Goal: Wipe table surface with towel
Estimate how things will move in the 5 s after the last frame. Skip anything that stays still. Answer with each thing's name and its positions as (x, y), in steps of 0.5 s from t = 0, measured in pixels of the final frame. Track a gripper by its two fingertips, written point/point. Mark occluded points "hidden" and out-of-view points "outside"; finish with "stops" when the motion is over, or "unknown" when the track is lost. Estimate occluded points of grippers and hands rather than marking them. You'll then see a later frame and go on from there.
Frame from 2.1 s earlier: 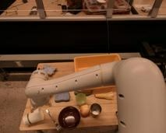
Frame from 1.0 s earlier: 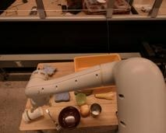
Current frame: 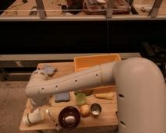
robot's right gripper: (49, 105)/(31, 112) (50, 106)/(32, 112) (57, 106)/(40, 112) (61, 107)/(44, 111) (65, 96)/(48, 100) (75, 76)/(58, 78) (78, 67)/(63, 67) (77, 67)/(62, 66) (72, 61)/(57, 60) (65, 56)/(52, 53) (63, 57)/(50, 54)

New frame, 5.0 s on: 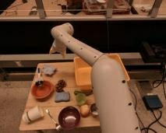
blue-grey towel: (49, 70) (49, 70) (49, 70) (49, 70) (49, 70) (48, 71) (47, 71) (50, 72) (58, 75) (65, 75) (59, 71)
robot's right gripper: (63, 57)/(50, 54) (54, 62)/(42, 57) (54, 63)/(43, 57) (56, 65)/(45, 60) (55, 69)/(44, 65) (54, 71)/(43, 66) (51, 72)/(45, 70) (52, 72)/(51, 72) (60, 76)/(59, 76) (68, 75)/(67, 75) (63, 69)/(63, 68)

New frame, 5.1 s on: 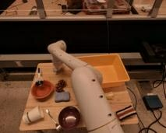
blue-grey towel: (57, 70) (49, 72) (55, 75) (64, 76) (65, 73) (59, 71) (56, 75) (58, 77) (65, 74) (62, 71) (57, 73)
robot's right gripper: (60, 68)/(60, 68) (49, 71)/(48, 70) (55, 76)/(54, 76) (67, 77)/(66, 77) (67, 72)/(66, 72) (58, 70)/(57, 70) (56, 74)/(55, 73) (59, 79)/(59, 79) (68, 73)/(67, 73) (62, 69)/(62, 69) (54, 70)/(53, 69)

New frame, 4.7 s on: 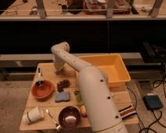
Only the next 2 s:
blue-grey towel: (59, 70) (56, 74) (55, 76) (58, 73) (60, 71)
robot's right gripper: (58, 69)/(57, 69) (54, 72)/(53, 72) (58, 78)/(57, 78) (67, 74)/(66, 74) (65, 69)/(64, 69)

